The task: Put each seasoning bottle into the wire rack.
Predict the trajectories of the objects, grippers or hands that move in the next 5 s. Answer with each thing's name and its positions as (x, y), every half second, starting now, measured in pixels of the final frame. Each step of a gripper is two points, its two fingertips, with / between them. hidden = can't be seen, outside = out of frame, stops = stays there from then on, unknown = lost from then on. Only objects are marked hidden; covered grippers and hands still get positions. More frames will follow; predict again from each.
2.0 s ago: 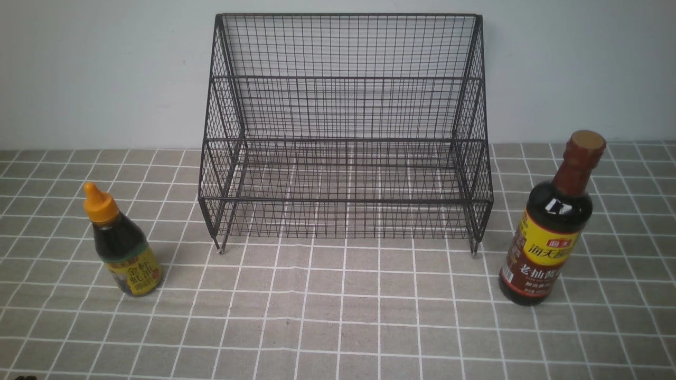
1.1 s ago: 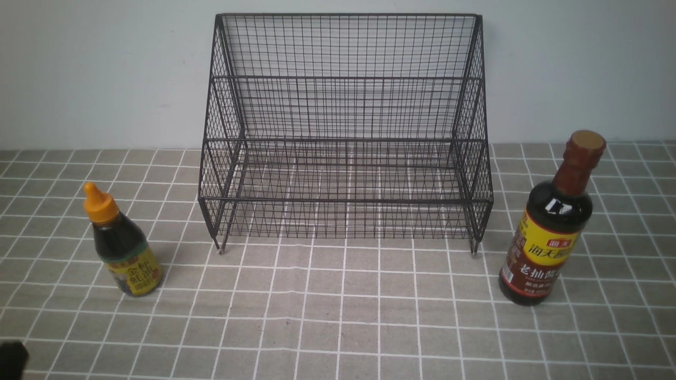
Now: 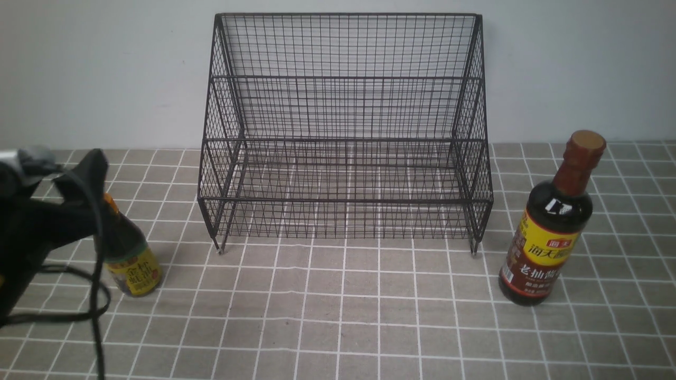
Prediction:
small sauce bottle with orange cap: (124, 244) (124, 244) (123, 222) (91, 110) (207, 111) (247, 151) (252, 174) (245, 175) stops
robot's left gripper: (18, 142)/(75, 137) (64, 173)/(112, 161) (92, 158)/(116, 156) (33, 12)/(66, 15) (174, 12)/(199, 16) (240, 71)/(260, 76) (246, 104)/(268, 109) (185, 74)/(223, 87) outside outside outside

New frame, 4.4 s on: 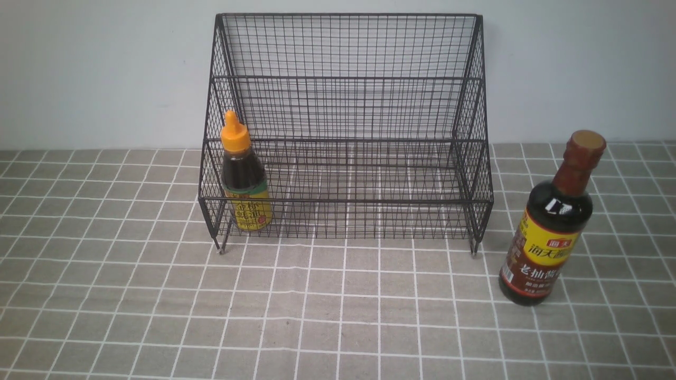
robot's right gripper: outside outside outside outside outside outside outside outside outside (643, 98)/outside (545, 147)/(589, 142)

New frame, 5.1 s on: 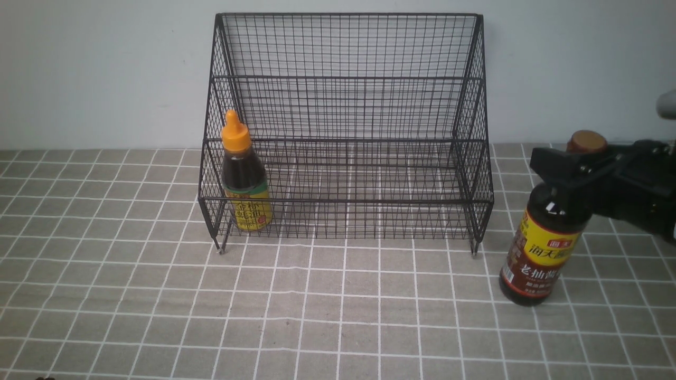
tall soy sauce bottle with brown cap: (550, 224) (595, 160) (539, 58) (497, 96) (455, 134) (438, 149) stops
robot's right gripper: (541, 156)/(579, 151) (590, 78)/(619, 69) outside (434, 23)/(453, 15) (422, 79)/(438, 69) (439, 33)/(470, 18) outside outside outside outside outside

